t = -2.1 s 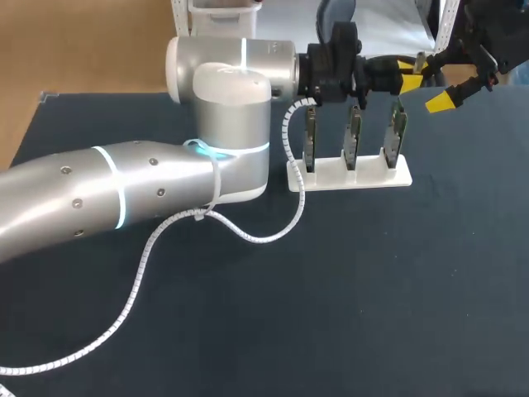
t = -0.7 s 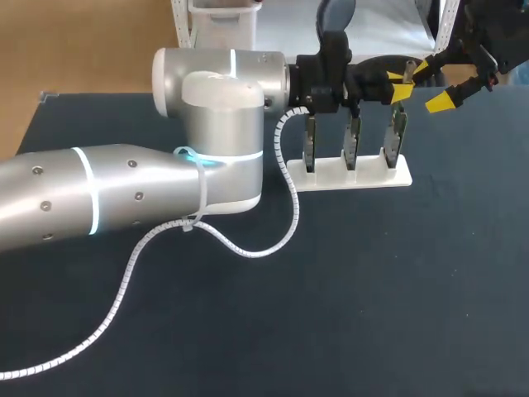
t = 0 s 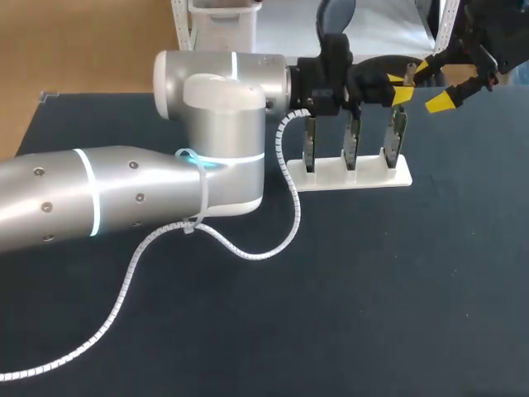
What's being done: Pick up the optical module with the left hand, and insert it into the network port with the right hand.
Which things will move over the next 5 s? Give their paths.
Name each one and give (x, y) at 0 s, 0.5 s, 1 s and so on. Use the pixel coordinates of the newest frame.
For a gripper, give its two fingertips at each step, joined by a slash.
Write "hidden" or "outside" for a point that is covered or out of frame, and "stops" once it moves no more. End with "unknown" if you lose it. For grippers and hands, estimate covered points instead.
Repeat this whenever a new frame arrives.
robot's right gripper: (426, 107)/(412, 81) (426, 107)/(412, 81) (426, 107)/(412, 81) (426, 107)/(412, 81) (428, 85)/(414, 57) (421, 80)/(406, 50) (417, 80)/(403, 53) (413, 81)/(401, 54) (412, 85)/(400, 58) (413, 86)/(401, 59) (409, 76)/(405, 67)

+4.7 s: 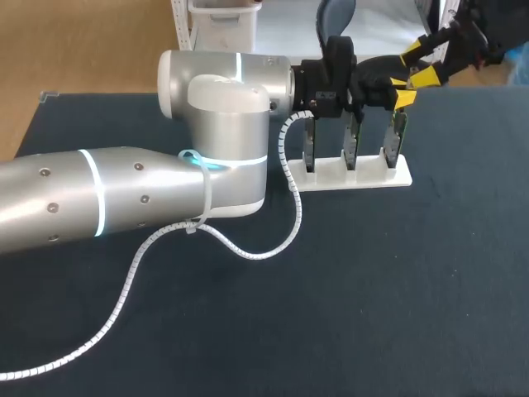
small silver optical module: (411, 84) (410, 83) (409, 83) (407, 83) (407, 83) (407, 83) (407, 84) (408, 85) (408, 88) (405, 92) (403, 94)
robot's left gripper: (411, 91)/(413, 95) (409, 89)/(411, 93) (408, 85)/(416, 100) (398, 79)/(410, 107) (391, 91)/(402, 122) (386, 95)/(398, 126) stops
robot's right gripper: (411, 82)/(402, 61) (409, 74)/(407, 70) (408, 75)/(407, 71) (408, 73)/(406, 69) (408, 72)/(406, 67) (408, 71)/(407, 67) (409, 72)/(408, 68) (410, 73)/(408, 68) (409, 78)/(407, 73) (405, 83)/(403, 79) (403, 86)/(400, 82)

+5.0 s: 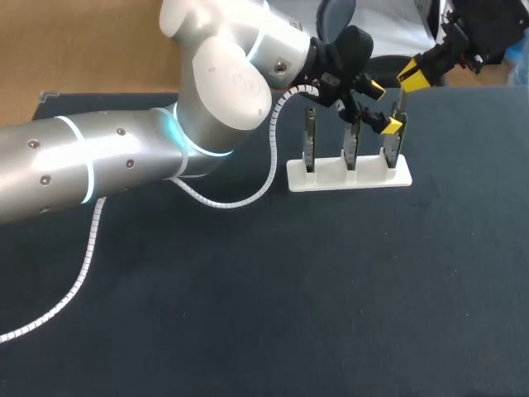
small silver optical module: (403, 94) (403, 95) (404, 97) (404, 99) (403, 101) (403, 101) (403, 100) (403, 100) (404, 101) (403, 105) (402, 108)
robot's right gripper: (403, 86)/(400, 82) (401, 86)/(398, 81) (403, 88)/(401, 83) (405, 88)/(403, 83) (404, 93)/(402, 88) (406, 90)/(398, 69) (409, 84)/(400, 62) (401, 77)/(400, 76) (403, 82)/(403, 82) (402, 91)/(402, 91) (401, 95)/(401, 95)

